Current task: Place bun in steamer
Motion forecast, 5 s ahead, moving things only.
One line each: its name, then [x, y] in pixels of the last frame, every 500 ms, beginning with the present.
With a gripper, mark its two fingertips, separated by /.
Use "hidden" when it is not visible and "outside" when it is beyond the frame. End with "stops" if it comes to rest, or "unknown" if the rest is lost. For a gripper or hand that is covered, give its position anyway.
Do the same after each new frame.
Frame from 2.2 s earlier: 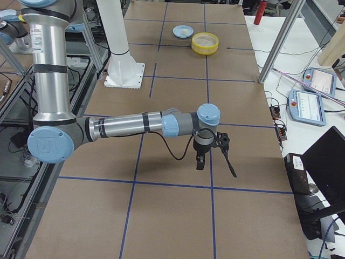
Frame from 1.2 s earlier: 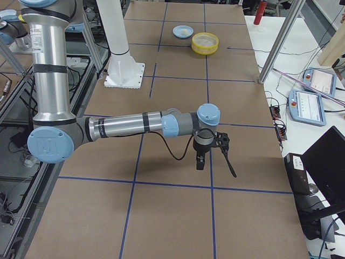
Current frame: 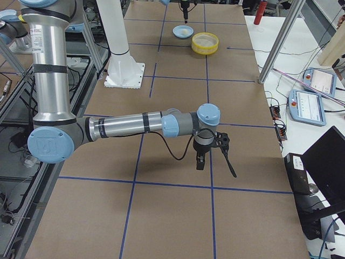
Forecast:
white bun: [184, 32] [184, 32] [184, 32] [184, 32] [184, 32] [184, 32] [184, 32] [184, 31] [189, 26] [197, 17] [204, 9]
left black gripper (far arm): [186, 23]/[186, 21] [185, 30]/[185, 27] [185, 33]/[185, 30] [185, 34]/[185, 31] [185, 34]/[185, 31] [184, 34]/[184, 31] [184, 34]/[184, 31] [184, 33]/[184, 31] [189, 27]/[189, 25] [196, 19]/[197, 17] [203, 10]/[204, 8]

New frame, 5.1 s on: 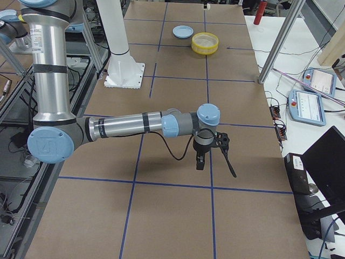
white bun: [206, 6] [206, 20] [205, 33] [205, 39] stops
left black gripper (far arm): [205, 8]/[206, 6] [205, 21]/[206, 19] [204, 34]/[205, 32] [204, 40]/[205, 38] [205, 41]/[205, 39] [205, 39]/[205, 36] outside outside outside outside outside

